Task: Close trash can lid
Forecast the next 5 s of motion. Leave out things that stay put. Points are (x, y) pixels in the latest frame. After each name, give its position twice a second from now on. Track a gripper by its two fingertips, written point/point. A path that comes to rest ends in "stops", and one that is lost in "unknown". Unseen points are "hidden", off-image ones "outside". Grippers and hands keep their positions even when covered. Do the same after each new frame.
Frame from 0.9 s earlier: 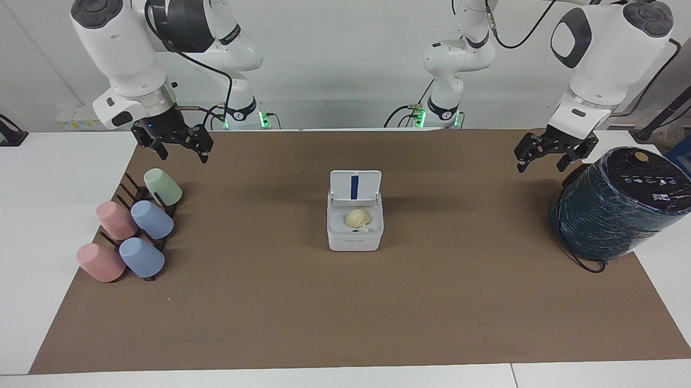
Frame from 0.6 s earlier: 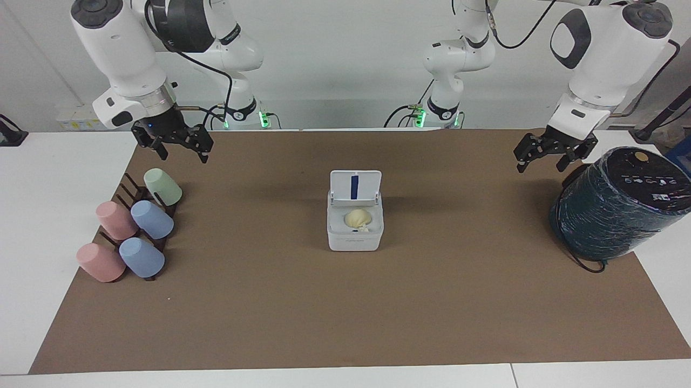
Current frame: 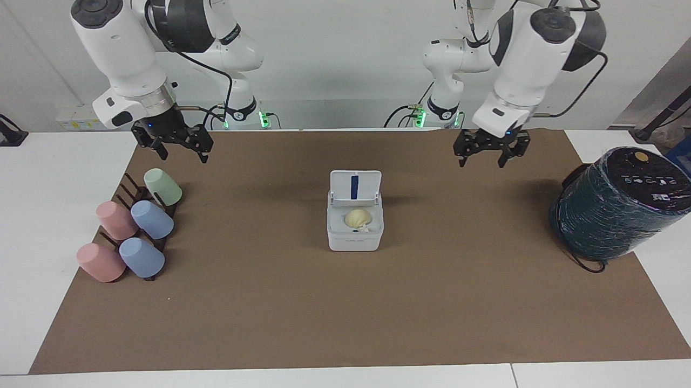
white trash can lid: (355, 185) (355, 185) (355, 185) (355, 186) (355, 195) (355, 204) (355, 209) stops
right gripper: (462, 166)/(501, 167) (407, 164)/(425, 164) (373, 162)/(381, 162) (360, 172)/(364, 172) (360, 195)/(364, 195) (361, 211)/(366, 212) (362, 219)/(366, 220) (358, 224)/(362, 225) (367, 220)/(371, 221) (416, 213)/(420, 214) (505, 207)/(509, 208)

